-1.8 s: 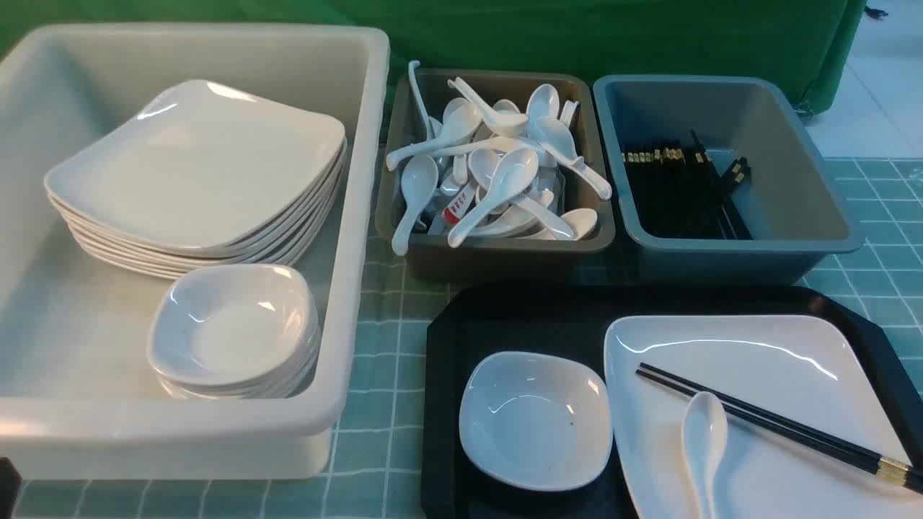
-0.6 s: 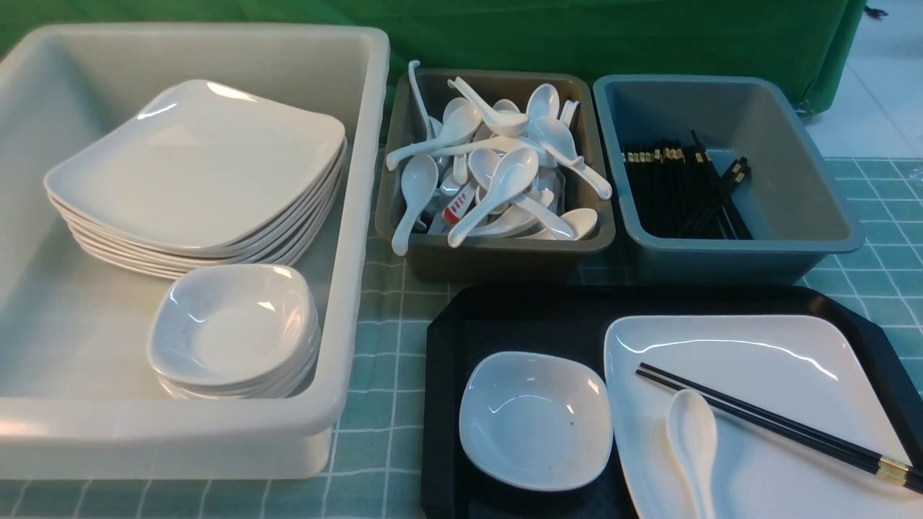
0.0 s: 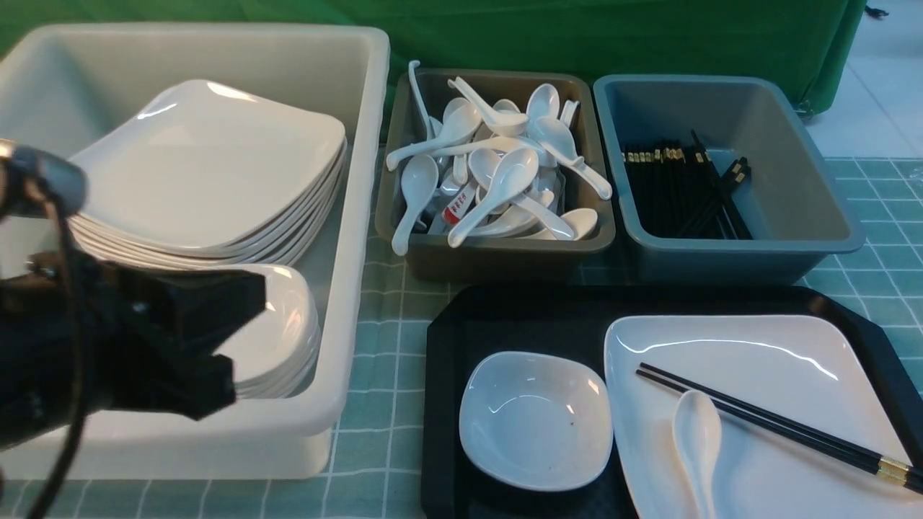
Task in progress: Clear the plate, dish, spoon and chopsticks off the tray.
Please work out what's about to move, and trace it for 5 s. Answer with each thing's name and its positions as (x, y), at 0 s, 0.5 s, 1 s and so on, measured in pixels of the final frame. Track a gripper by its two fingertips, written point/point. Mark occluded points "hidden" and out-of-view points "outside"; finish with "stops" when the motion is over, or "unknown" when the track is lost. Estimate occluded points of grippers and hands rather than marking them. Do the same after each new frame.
black chopstick with gold band: (785, 420) (785, 420) (785, 420) (785, 420) (787, 413) (801, 406) (792, 415) (755, 362) (738, 191) (704, 113) (697, 193)
black chopstick with gold band: (780, 431) (780, 431) (781, 429) (781, 428) (769, 419) (751, 407) (762, 415) (771, 366) (743, 189) (725, 114) (744, 193)
robot's left gripper: (248, 287)/(250, 288) (301, 314)/(303, 315) (305, 381)/(307, 384) (280, 472)/(281, 476) (279, 472)/(281, 476) (279, 472)/(281, 476) (279, 472)/(281, 476) (279, 468)/(280, 471) (222, 278)/(224, 281) (219, 269)/(221, 272) (222, 287)/(224, 289)
robot's right gripper: outside outside (912, 434)/outside (843, 440)/(877, 408) (823, 442)/(848, 409) (808, 460)/(838, 423) (816, 456)/(826, 444) (823, 452)/(826, 444) (753, 151)/(762, 148) (674, 136)/(707, 136) (769, 191)/(799, 186)

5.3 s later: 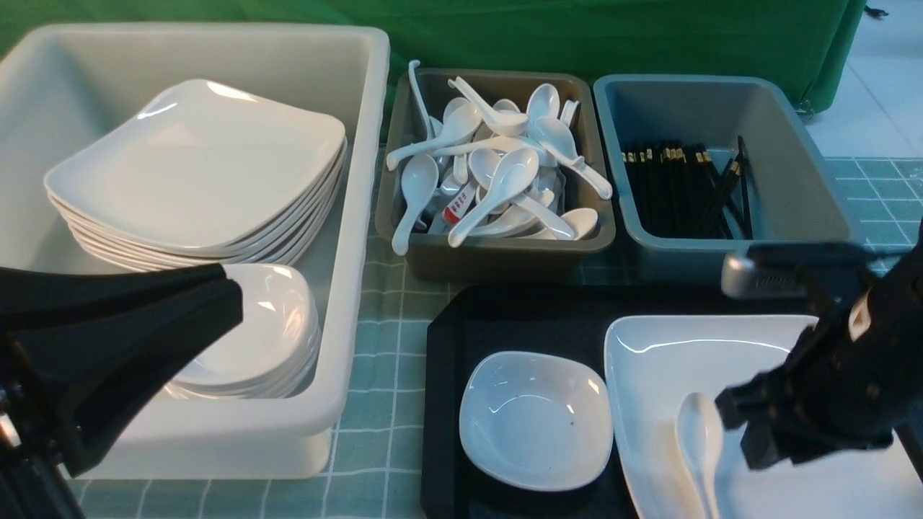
white square plate: (764, 430) (764, 430) (764, 430) (764, 430) (764, 430) (764, 430) (764, 430) (760, 421) (760, 379) (761, 334) (404, 164)
white soup spoon: (701, 453) (676, 359) (651, 266) (622, 189) (574, 177) (545, 170) (545, 170) (545, 170) (545, 170) (545, 170) hidden
robot's left gripper: (223, 290)/(226, 293) (231, 305)/(233, 308) (231, 308)/(234, 311) (224, 293)/(227, 296) (236, 317)/(238, 320) (255, 336)/(257, 339) (253, 333)/(255, 336) (253, 333)/(255, 336) (254, 336)/(256, 339) (246, 337)/(248, 340) outside
robot's right gripper: (751, 439)/(791, 434) (677, 500)/(720, 493) (693, 502)/(714, 496) (575, 140)/(595, 136) (558, 129)/(603, 121) (662, 421)/(693, 398) outside/(678, 483) outside/(675, 502) (717, 460)/(726, 451) (729, 358)/(736, 351) (303, 57)/(306, 48)

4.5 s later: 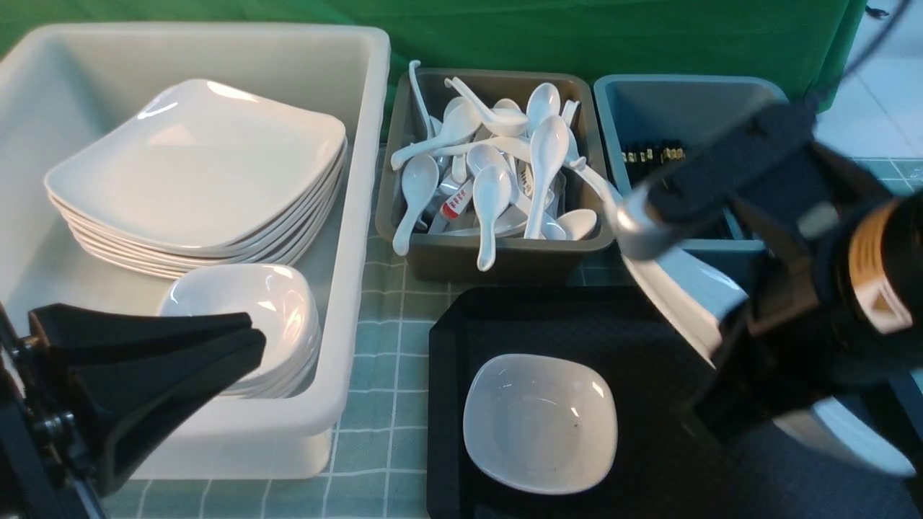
white square plate: (761, 334) (404, 164) (167, 66) (172, 113) (193, 163) stops
small white dish: (541, 424) (541, 424) (541, 424) (541, 424) (541, 424) (541, 424) (541, 424) (541, 424) (541, 424) (560, 396) (523, 328)
robot's left gripper: (246, 337)/(248, 340) outside outside outside outside outside (281, 416)/(283, 418) (581, 512)/outside (577, 451)/(596, 512) (580, 467)/(587, 486) (525, 326)/(527, 329)
robot's right gripper: (729, 358)/(736, 351) (303, 57)/(306, 48) (181, 149)/(183, 141) (214, 194)/(215, 187) (228, 222)/(237, 168) (300, 157)/(317, 114) (641, 140)/(644, 138) outside outside outside outside

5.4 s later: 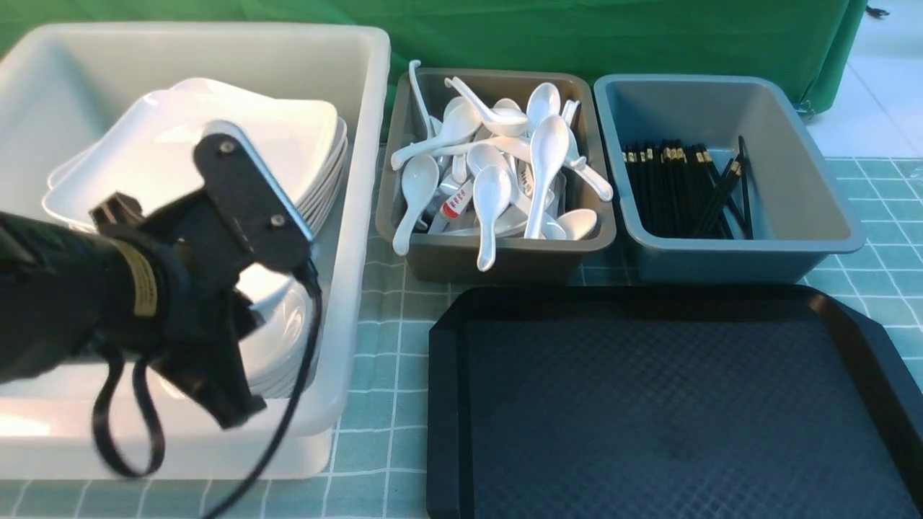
small white dish: (224, 281) (224, 307) (224, 312) stops
robot's left gripper: (243, 313)/(245, 316) (249, 322)/(262, 343) (218, 284)/(282, 330) (68, 264)/(70, 266) (123, 388)/(124, 389) (142, 427)/(144, 428) (142, 426)/(144, 428) (142, 426)/(144, 428) (120, 404)/(122, 406) outside outside

